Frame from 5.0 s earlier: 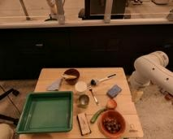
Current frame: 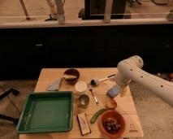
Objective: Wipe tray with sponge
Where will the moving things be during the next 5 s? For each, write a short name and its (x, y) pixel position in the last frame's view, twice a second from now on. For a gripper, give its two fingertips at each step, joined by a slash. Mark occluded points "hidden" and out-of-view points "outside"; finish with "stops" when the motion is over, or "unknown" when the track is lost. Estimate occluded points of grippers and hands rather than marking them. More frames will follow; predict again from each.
robot's right gripper: (122, 96)/(110, 81) (119, 97)/(108, 82) (117, 99)/(106, 85) (117, 102)/(106, 87) (117, 103)/(106, 89) (120, 93)/(108, 80) (124, 94)/(112, 82) (122, 96)/(110, 84) (120, 96)/(108, 84) (118, 95)/(110, 88) (115, 93)/(114, 92)

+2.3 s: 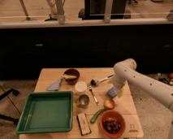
blue sponge: (114, 91) (114, 91) (114, 91) (114, 91) (114, 91) (114, 92) (111, 93) (108, 93) (105, 94) (101, 95) (98, 96)
robot's right gripper: (119, 97)/(108, 84) (123, 92)/(111, 80) (123, 96)/(111, 84) (121, 95)/(109, 84) (119, 96)/(109, 86) (116, 93)/(113, 90) (115, 93)/(114, 93) (115, 93)/(114, 92) (114, 89)/(113, 88) (114, 88)/(113, 87) (111, 88)/(110, 87)

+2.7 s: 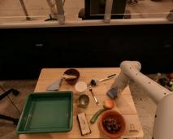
blue sponge: (114, 92) (110, 93) (107, 94) (103, 95) (100, 96) (96, 97) (93, 98) (89, 99) (86, 100) (83, 100) (79, 101)
robot's right gripper: (115, 93)/(114, 92) (115, 93)/(114, 93) (115, 91)/(114, 91) (114, 89)/(112, 88) (112, 87)/(111, 86) (109, 88)/(108, 87) (105, 89)/(104, 88) (100, 91)/(99, 90) (95, 94)/(94, 93) (88, 97)/(87, 96) (81, 101)/(80, 100)

